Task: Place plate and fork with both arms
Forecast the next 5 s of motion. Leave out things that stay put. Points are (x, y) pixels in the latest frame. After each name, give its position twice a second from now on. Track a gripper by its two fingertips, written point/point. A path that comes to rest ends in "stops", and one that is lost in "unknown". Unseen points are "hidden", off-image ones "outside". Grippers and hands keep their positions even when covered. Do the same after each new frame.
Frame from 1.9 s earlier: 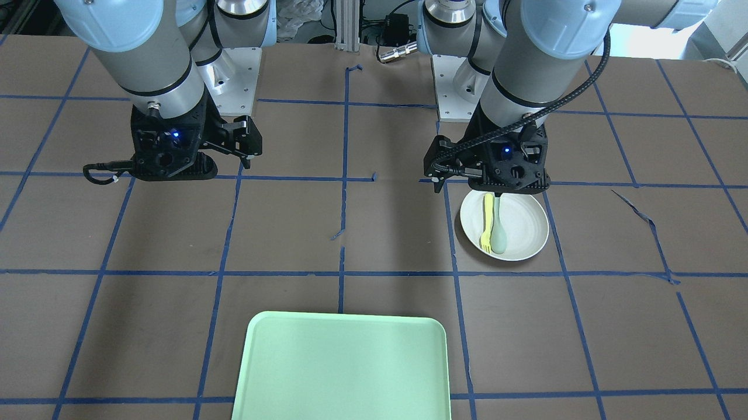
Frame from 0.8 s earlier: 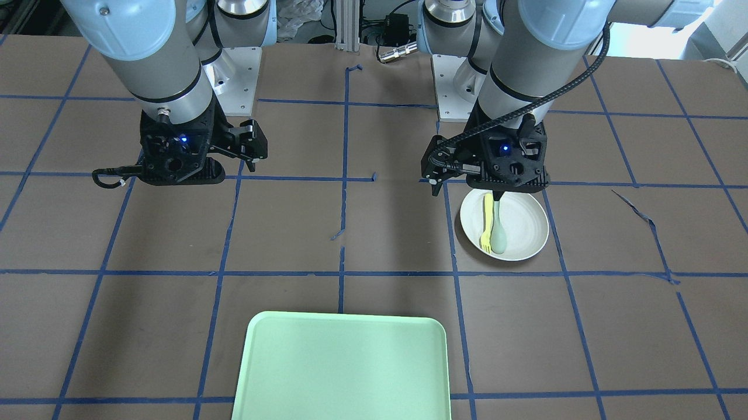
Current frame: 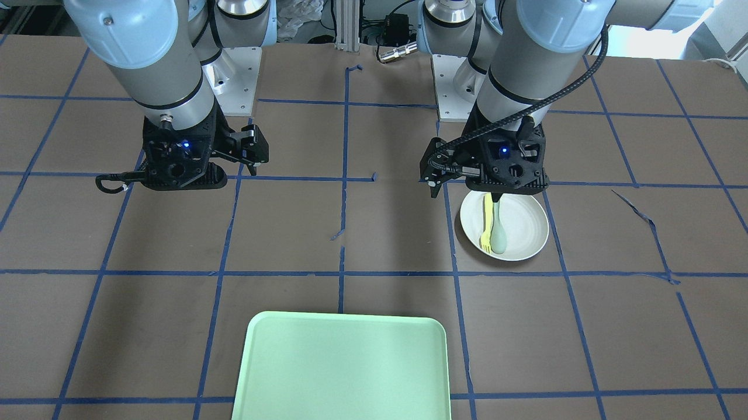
robot's left gripper: (490, 199)/(434, 196) (489, 199)/(434, 195) (484, 202)/(429, 198) (483, 204)/(429, 200) (485, 214)/(430, 210) (497, 202)/(444, 201) (567, 204)/(521, 211) (597, 199)/(556, 207) (575, 202)/(539, 206) (563, 204)/(530, 205) (557, 209)/(529, 210)
robot's right gripper: (251, 171)/(193, 174) (251, 171)/(193, 174) (255, 167)/(197, 171) (257, 166)/(200, 170) (259, 167)/(203, 171) (262, 174)/(206, 178) (263, 181)/(208, 185) (264, 185)/(210, 188) stops

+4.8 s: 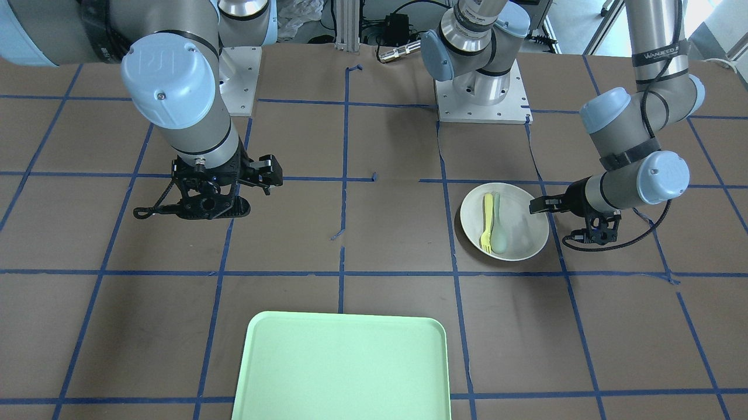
white round plate: (504, 222) (507, 221) (510, 222) (511, 239) (513, 255) (507, 277) (423, 359) (392, 367) (362, 373) (347, 375) (345, 373)
yellow plastic fork: (487, 223) (490, 222) (492, 222) (492, 240) (493, 259) (486, 282) (402, 365) (373, 372) (344, 379) (330, 381) (328, 379)
pale green spoon: (498, 225) (501, 224) (504, 224) (505, 241) (507, 259) (501, 281) (417, 362) (387, 370) (358, 377) (344, 379) (343, 378)
robot's left gripper: (560, 208)/(530, 209) (543, 210)/(534, 211) (547, 215)/(544, 215) (559, 220)/(557, 220) (561, 224)/(559, 224) (538, 265)/(536, 265) (471, 326)/(470, 326) (413, 361)/(411, 362) (402, 363)/(400, 363) (391, 354)/(389, 354) (421, 345)/(390, 354)

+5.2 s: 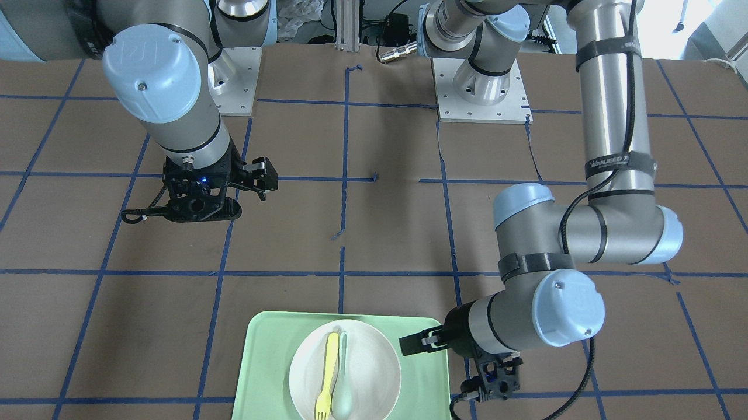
robot's left gripper: (457, 329)/(417, 339) (549, 266)/(504, 271) (565, 246)/(519, 249) (564, 238)/(517, 241) (559, 240)/(514, 243) (558, 246)/(513, 249) stops
robot's right gripper: (261, 202)/(207, 205) (282, 264)/(230, 266) (312, 316)/(275, 317) (318, 357)/(290, 357) (331, 366)/(306, 366) (338, 368)/(315, 368) (341, 368)/(319, 367) (339, 368)/(317, 368) (337, 367)/(315, 368) (332, 367)/(319, 367) (328, 366)/(324, 365)

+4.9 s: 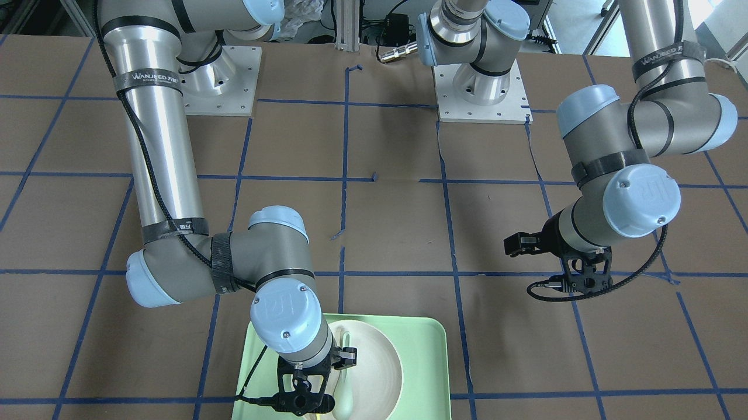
yellow plastic fork: (326, 377) (316, 380) (293, 382) (268, 384) (267, 385) (269, 385) (275, 387) stops
robot's left gripper: (557, 250)/(513, 253) (558, 249)/(514, 251) (560, 248)/(515, 250) (556, 249)/(512, 251) (554, 251)/(510, 254) (553, 251)/(509, 254) (553, 254)/(510, 257) (557, 251)/(512, 254) (567, 226)/(519, 234) (582, 195)/(531, 204) (555, 204)/(503, 210)
robot's right gripper: (328, 366)/(324, 366) (328, 365)/(324, 365) (276, 378)/(271, 378) (277, 378)/(273, 378) (273, 379)/(269, 379) (276, 379)/(270, 379) (284, 370)/(255, 372) (263, 343)/(214, 346) (230, 273)/(173, 275) (223, 202)/(163, 203) (216, 174)/(155, 173)

